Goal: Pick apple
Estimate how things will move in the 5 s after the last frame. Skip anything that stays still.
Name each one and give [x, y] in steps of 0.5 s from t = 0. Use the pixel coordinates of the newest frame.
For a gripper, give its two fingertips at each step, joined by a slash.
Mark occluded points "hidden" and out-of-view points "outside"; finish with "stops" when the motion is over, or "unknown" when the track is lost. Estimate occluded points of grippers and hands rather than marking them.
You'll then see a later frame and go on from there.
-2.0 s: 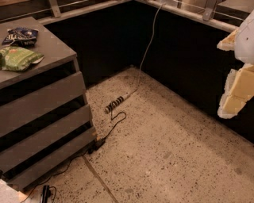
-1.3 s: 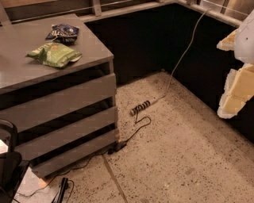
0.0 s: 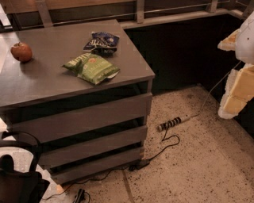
red apple: [21, 52] [14, 62] [54, 54] [64, 57] [66, 64] [63, 72] [60, 80] stops
robot gripper: [225, 115]/[219, 46] [225, 115]/[219, 46] [225, 115]/[219, 46] [223, 115]/[218, 46] [223, 115]/[218, 46] [223, 115]/[218, 46] [223, 115]/[218, 46] [203, 110]/[203, 45] [169, 105]/[175, 47] [130, 107]/[144, 50] [111, 102]/[121, 51]

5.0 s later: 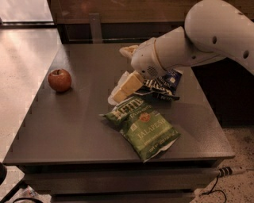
robot gripper: [111, 102]/[121, 51] [105, 101]/[115, 51] [101, 99]/[112, 50] [92, 91]/[104, 46] [84, 91]/[96, 48] [75, 93]/[87, 51] [66, 96]/[76, 55] [59, 98]/[69, 58] [55, 96]/[63, 64] [51, 92]/[58, 70] [50, 91]/[57, 71]

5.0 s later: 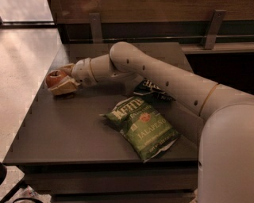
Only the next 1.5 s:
red apple: [57, 81] [56, 81] [55, 76] [55, 71]
robot gripper: [50, 91]/[57, 71] [50, 91]/[56, 71] [49, 86]/[55, 65] [48, 80]/[54, 60]

